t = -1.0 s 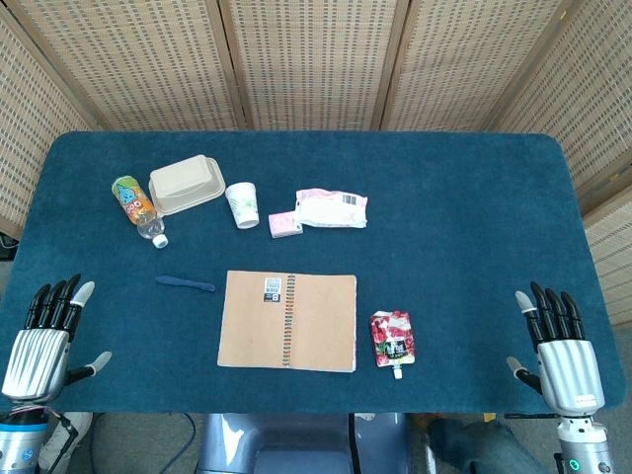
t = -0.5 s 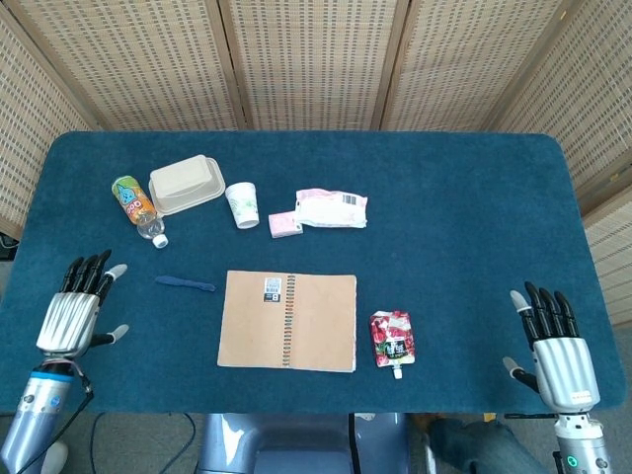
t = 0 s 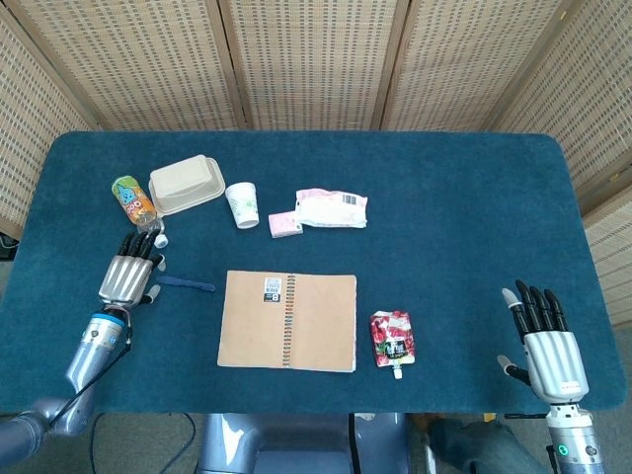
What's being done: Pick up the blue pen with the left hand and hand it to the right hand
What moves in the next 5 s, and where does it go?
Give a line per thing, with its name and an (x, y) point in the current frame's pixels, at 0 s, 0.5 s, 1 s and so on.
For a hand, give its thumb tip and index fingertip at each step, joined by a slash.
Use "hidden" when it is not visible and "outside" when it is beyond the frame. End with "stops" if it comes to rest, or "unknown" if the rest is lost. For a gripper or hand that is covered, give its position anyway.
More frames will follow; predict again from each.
blue clay stick: (185, 283) (185, 283) (185, 283) (186, 281) (186, 281) (184, 281) (182, 280) (182, 276) (209, 270) (275, 277) (320, 286)
left robot hand: (158, 287)/(163, 266) (174, 286)/(179, 270) (178, 285)/(181, 274) (179, 284)/(182, 274) (179, 284)/(181, 274) (177, 286)/(178, 276) (175, 285)/(176, 275) (173, 280)/(175, 271) (202, 274)/(206, 265) (271, 282)/(276, 272) (311, 289)/(315, 282)
right robot hand: (500, 357)/(505, 290) (498, 358)/(503, 290) (498, 358)/(502, 290) (497, 358)/(501, 291) (497, 359)/(500, 291) (496, 359)/(500, 291) (496, 360)/(500, 292) (495, 360)/(498, 291) (481, 350)/(480, 285) (428, 328)/(416, 280) (377, 320)/(366, 282)

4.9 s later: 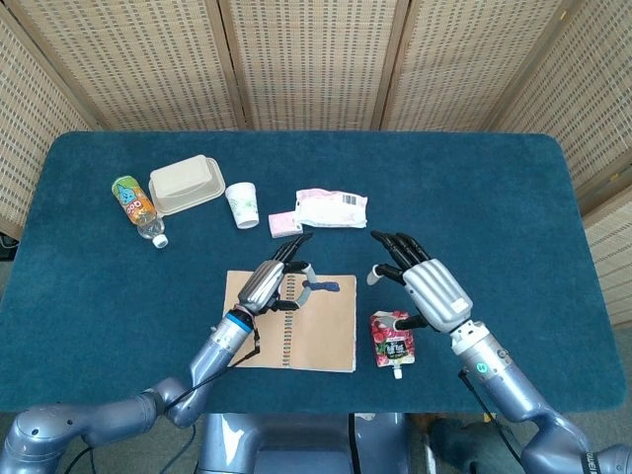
blue clay stick: (318, 285) (335, 292) (335, 293) (336, 293) (338, 294) (339, 295) (335, 291) (330, 282) (327, 271) hidden hidden
left robot hand: (309, 288)/(313, 281) (322, 293)/(326, 286) (320, 294)/(325, 287) (321, 294)/(326, 288) (322, 295)/(328, 289) (323, 297)/(329, 290) (317, 291)/(323, 285) (300, 278)/(305, 273) (259, 258)/(263, 253) (198, 234)/(202, 229) (162, 223)/(166, 217)
right robot hand: (381, 320)/(370, 281) (353, 321)/(339, 286) (347, 304)/(341, 284) (347, 303)/(343, 287) (346, 302)/(343, 289) (347, 300)/(344, 290) (350, 295)/(346, 288) (360, 289)/(356, 283) (389, 278)/(386, 272) (438, 264)/(434, 258) (468, 261)/(465, 254)

